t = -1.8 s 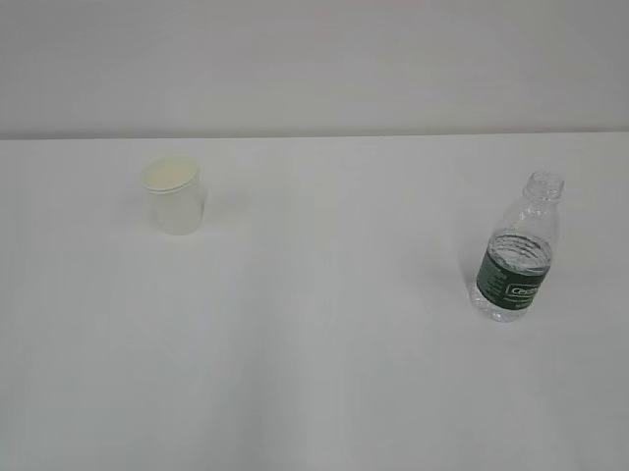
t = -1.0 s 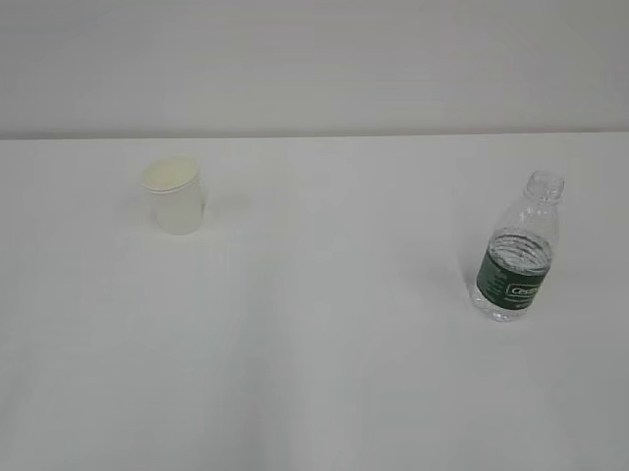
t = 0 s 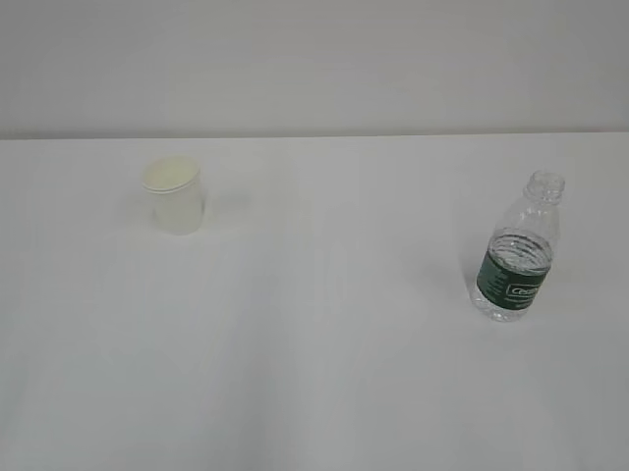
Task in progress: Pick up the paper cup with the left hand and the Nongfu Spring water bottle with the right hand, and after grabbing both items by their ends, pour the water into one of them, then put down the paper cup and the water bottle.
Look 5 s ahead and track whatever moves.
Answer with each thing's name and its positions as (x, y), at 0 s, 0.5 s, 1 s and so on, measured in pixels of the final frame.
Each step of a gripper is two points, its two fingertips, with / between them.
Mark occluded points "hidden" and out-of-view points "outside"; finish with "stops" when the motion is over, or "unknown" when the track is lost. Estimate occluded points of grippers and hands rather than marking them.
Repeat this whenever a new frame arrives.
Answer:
robot's left gripper: outside outside outside outside outside outside outside outside outside (4, 259)/(55, 270) (87, 315)/(132, 342)
robot's right gripper: outside outside outside outside outside outside (624, 196)/outside (610, 195)/outside (580, 220)/outside (583, 223)/outside (583, 258)/outside

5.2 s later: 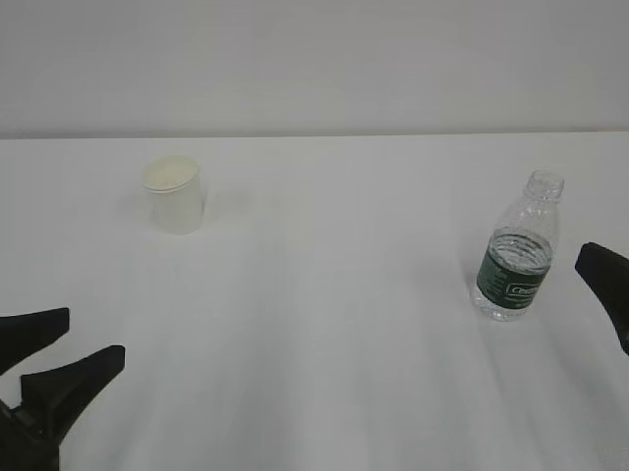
robot's left gripper: (70, 323)/(114, 353) (32, 290)/(82, 311) (25, 325)/(68, 336) (17, 273)/(54, 278) (5, 254)/(32, 257) (12, 256)/(56, 263) (50, 283)/(97, 294) (52, 287)/(99, 298) (64, 270)/(109, 283) (69, 275)/(114, 288) (69, 275)/(114, 288)
robot's right gripper: (583, 258)/outside (560, 286)/(623, 275) (556, 278)/(618, 266) (556, 274)/(619, 262) (557, 270)/(620, 257) (557, 270)/(620, 257) (540, 299)/(601, 286) (516, 311)/(573, 299) (514, 332)/(570, 323) (506, 300)/(561, 293) (499, 293)/(554, 287)

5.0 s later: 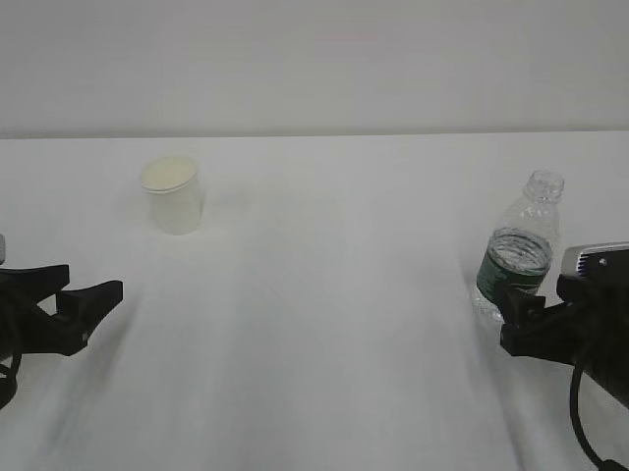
clear water bottle with green label: (517, 252) (517, 252) (510, 249) (508, 247) (505, 246) (510, 236) (522, 202) (538, 166) (549, 156) stops
robot's left gripper: (69, 275)/(114, 288) (69, 275)/(114, 288) (69, 275)/(114, 288) (69, 275)/(114, 288) (69, 275)/(114, 288) (69, 275)/(114, 288) (69, 275)/(114, 288) (75, 246)/(119, 259) (87, 242)/(129, 254) (101, 229)/(142, 240) (121, 209)/(158, 218)
robot's right gripper: (499, 293)/(554, 287) (484, 284)/(537, 278) (472, 277)/(523, 271) (463, 264)/(513, 259) (472, 262)/(512, 258) (467, 264)/(505, 258) (472, 231)/(512, 222) (488, 189)/(532, 177) (494, 186)/(538, 172) stops

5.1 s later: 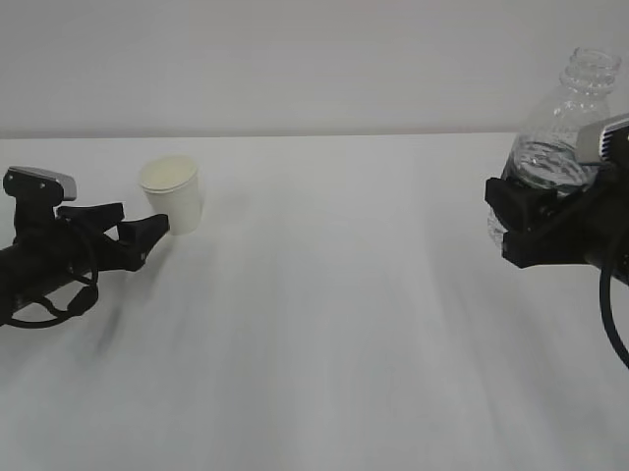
white paper cup: (175, 194) (174, 194) (175, 192) (178, 192) (178, 186) (182, 175) (185, 164) (199, 164) (229, 182) (264, 201) (326, 224)
clear water bottle with green label: (549, 158) (548, 153) (548, 152) (548, 152) (548, 152) (548, 152) (548, 152) (544, 157) (530, 171) (516, 182) (504, 180)
robot's left gripper: (124, 212)/(162, 221) (143, 207)/(179, 217) (153, 202)/(188, 211) (163, 198)/(197, 207) (172, 198)/(205, 206) (176, 201)/(205, 209) (181, 178)/(209, 187) (191, 168)/(217, 183) (219, 193)/(237, 212) (294, 222)/(305, 248) (366, 260)/(378, 294)
robot's right gripper: (493, 190)/(537, 175) (493, 187)/(537, 172) (493, 185)/(537, 170) (492, 184)/(537, 169) (492, 184)/(537, 169) (492, 184)/(537, 169) (492, 185)/(537, 170) (492, 185)/(537, 170) (486, 202)/(529, 186) (466, 217)/(506, 198) (456, 214)/(493, 190)

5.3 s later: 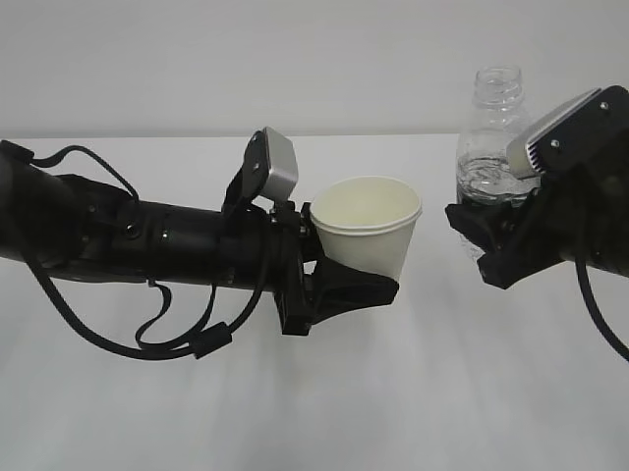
white paper cup: (366, 238) (365, 237) (363, 263) (366, 259) (388, 276) (388, 277) (389, 281) (390, 283) (390, 289) (398, 297) (404, 303)
clear water bottle with green label: (496, 179) (489, 178) (486, 184) (486, 188) (490, 190) (492, 192) (494, 196) (496, 204) (497, 205) (495, 189) (493, 177)
robot's left gripper: (376, 252)/(390, 286) (373, 249)/(388, 283) (371, 274)/(385, 307) (376, 272)/(389, 306) (397, 286)/(410, 325) (397, 286)/(410, 325) (398, 290)/(410, 330) (400, 291)/(411, 332) (400, 295)/(410, 338) (417, 307)/(424, 355) (411, 307)/(421, 352)
robot's right gripper: (454, 215)/(489, 186) (456, 209)/(486, 173) (457, 217)/(484, 178) (465, 223)/(488, 181) (468, 225)/(487, 180) (470, 226)/(485, 179) (473, 227)/(482, 178) (477, 227)/(478, 178) (478, 227)/(475, 177) (478, 224)/(475, 175) (477, 197)/(473, 147)

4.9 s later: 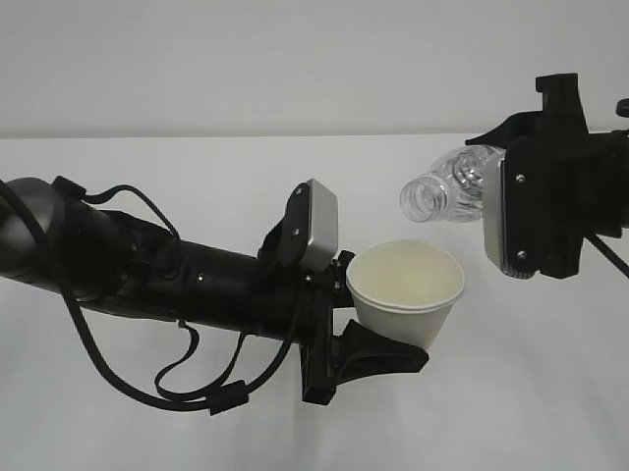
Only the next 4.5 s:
white paper cup: (404, 302) (404, 304) (404, 306) (404, 309) (405, 311) (405, 313) (405, 314) (405, 321) stops
clear water bottle with green label: (493, 178) (492, 177) (491, 176) (490, 175) (490, 173) (489, 171) (486, 170) stops
robot's left gripper: (412, 308)/(421, 354) (411, 306)/(421, 351) (411, 306)/(421, 351) (410, 317)/(419, 362) (410, 320)/(419, 365) (412, 320)/(420, 366) (412, 321)/(420, 367) (413, 329)/(419, 377) stops
robot's right gripper: (476, 198)/(474, 148) (478, 197)/(472, 148) (480, 196)/(470, 148) (479, 184)/(469, 136) (479, 183)/(468, 135) (478, 181)/(467, 134) (476, 179)/(464, 132) stops

